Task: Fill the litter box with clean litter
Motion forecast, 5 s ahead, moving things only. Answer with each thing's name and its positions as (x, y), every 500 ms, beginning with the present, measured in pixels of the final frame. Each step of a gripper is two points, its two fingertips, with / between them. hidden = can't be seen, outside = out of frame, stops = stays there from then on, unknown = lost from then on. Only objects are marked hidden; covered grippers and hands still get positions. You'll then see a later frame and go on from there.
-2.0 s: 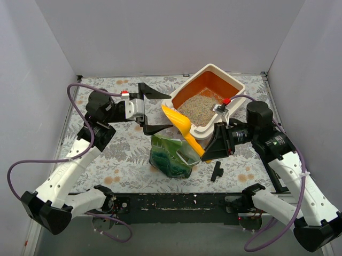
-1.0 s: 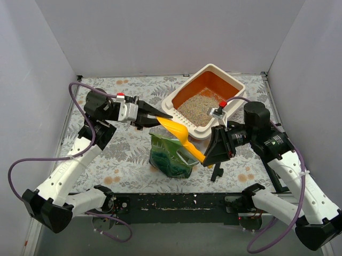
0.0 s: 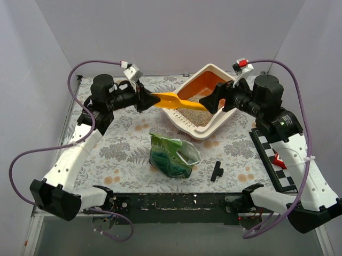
yellow plastic scoop: (177, 102) (169, 99) (167, 100) (166, 101) (166, 101) (166, 102) (166, 103) (166, 103) (165, 102) (182, 109) (199, 116)
robot's left gripper: (159, 97)/(160, 99) (151, 99)/(152, 99) (152, 102)/(153, 101) (153, 102)/(153, 101) (153, 104)/(153, 103) (153, 105)/(153, 104) (153, 105)/(153, 105) (153, 106)/(154, 105) (152, 105)/(154, 104) (153, 115)/(155, 120) (153, 127)/(155, 140)
robot's right gripper: (200, 99)/(216, 92) (196, 98)/(205, 95) (191, 98)/(195, 96) (182, 102)/(185, 101) (182, 100)/(184, 99) (182, 101)/(184, 100) (182, 103)/(185, 102) (182, 104)/(184, 103) (182, 104)/(183, 103) (199, 103)/(202, 102) (217, 122)/(220, 121)

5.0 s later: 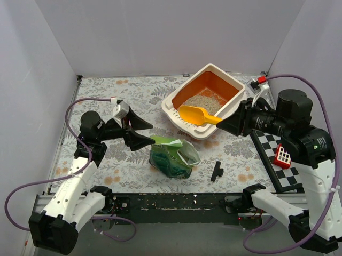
yellow plastic scoop: (199, 116) (205, 131) (204, 136) (203, 143) (203, 150) (198, 152) (192, 154) hidden hidden hidden hidden
green litter bag: (173, 157) (173, 157) (173, 157) (173, 157) (173, 157) (171, 158) (170, 161) (169, 163) (160, 162) (151, 159) (151, 159)
robot's left gripper: (153, 126)/(155, 140) (152, 132)/(155, 150) (153, 122)/(159, 141) (159, 124)/(162, 140) (163, 134)/(164, 142) (162, 140)/(163, 141) (159, 147)/(159, 148) (161, 149)/(161, 150) (157, 145)/(158, 146) (150, 144)/(151, 145) (150, 144)/(151, 145)
robot's right gripper: (218, 123)/(221, 122) (225, 138)/(228, 137) (224, 142)/(227, 140) (221, 147)/(224, 145) (220, 152)/(223, 151) (215, 152)/(218, 151) (201, 153)/(204, 152) (190, 160)/(193, 160) (175, 163)/(177, 163) (163, 159)/(165, 159) (169, 154)/(171, 155)

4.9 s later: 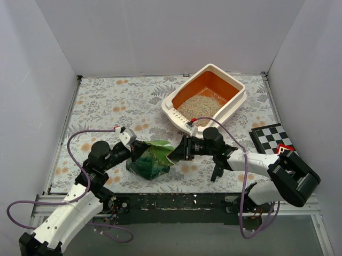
yellow plastic scoop: hidden (166, 151) (173, 152) (180, 153) (183, 153) (185, 152) (186, 150) (188, 148) (188, 140) (194, 117) (203, 99)
green litter bag: (151, 159) (151, 159) (151, 159) (151, 159) (151, 159) (151, 159) (150, 157) (150, 154) stops
robot's left gripper: (150, 144)/(151, 145) (151, 144)/(151, 145) (151, 144)/(152, 145) (151, 144)/(152, 145) (151, 144)/(152, 145) (150, 143)/(151, 144) (147, 141)/(148, 142) (143, 137)/(144, 138) (142, 136)/(143, 137) stops
robot's right gripper: (167, 156)/(169, 156) (178, 151)/(179, 151) (190, 152)/(190, 153) (195, 156)/(196, 157) (200, 157)/(200, 158) (203, 160)/(203, 160) (206, 160)/(207, 161) (208, 159)/(208, 160) (208, 152)/(208, 153) (211, 128)/(210, 130) (214, 110)/(215, 113)

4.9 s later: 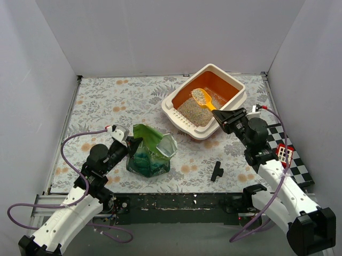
yellow plastic scoop: (204, 99) (202, 101) (199, 92) (200, 97) (195, 117) (189, 137) (178, 144) (170, 148) (168, 152) hidden hidden
green litter bag: (150, 152) (150, 152) (150, 153) (150, 153) (150, 153) (150, 153) (150, 153) (150, 153) (150, 155) (146, 158) (144, 157)
robot's right gripper: (214, 111)/(215, 113) (209, 106)/(212, 108) (203, 94)/(207, 95) (203, 100)/(208, 99) (210, 122)/(214, 120) (206, 143)/(209, 142) (193, 140)/(196, 139) (180, 143)/(183, 142) (170, 151)/(173, 151) (159, 158)/(161, 158) (158, 158)/(159, 158)

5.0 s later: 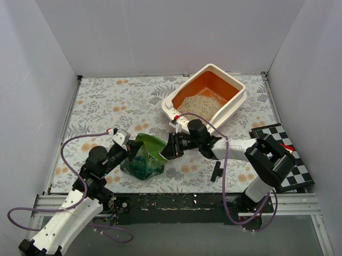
yellow plastic scoop: hidden hidden hidden (169, 150) (173, 150) (177, 151) (180, 151) (184, 150) (189, 144) (196, 128) (204, 109)
green litter bag: (144, 157) (144, 157) (146, 158) (148, 158) (148, 158) (148, 158) (148, 157) (148, 156) (148, 154) stops
robot's right gripper: (158, 158)/(159, 158) (163, 157)/(164, 157) (173, 157)/(174, 158) (182, 154)/(182, 154) (190, 152)/(190, 153) (194, 156)/(194, 156) (197, 158)/(197, 159) (201, 161)/(202, 162) (207, 158)/(207, 159) (212, 143)/(212, 145) (214, 123)/(215, 126)

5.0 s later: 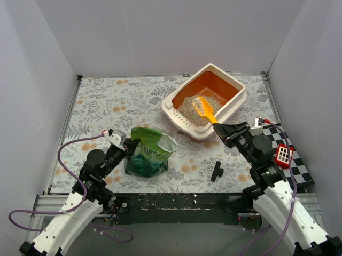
yellow plastic scoop: (204, 109) (204, 107) (201, 101) (192, 105) (183, 128) (172, 144) (167, 146) (168, 148) hidden hidden hidden
green litter bag: (149, 153) (149, 152) (149, 152) (149, 152) (148, 153) (148, 154) (149, 156) (149, 157) (147, 159) (145, 161) (144, 162)
robot's left gripper: (138, 137)/(139, 138) (137, 137)/(138, 138) (137, 137)/(138, 137) (138, 137)/(139, 138) (139, 138)/(140, 139) (141, 139)/(142, 140) (142, 140)/(143, 141) (140, 142)/(141, 142) (141, 143)/(142, 144) (141, 145)/(142, 146) (143, 145)/(144, 146)
robot's right gripper: (214, 124)/(215, 126) (209, 116)/(212, 118) (201, 102)/(205, 103) (196, 106)/(201, 104) (198, 134)/(201, 131) (185, 142)/(188, 140) (174, 145)/(177, 143) (168, 147)/(172, 146) (163, 154)/(167, 153) (158, 160)/(160, 160) (156, 161)/(157, 161)

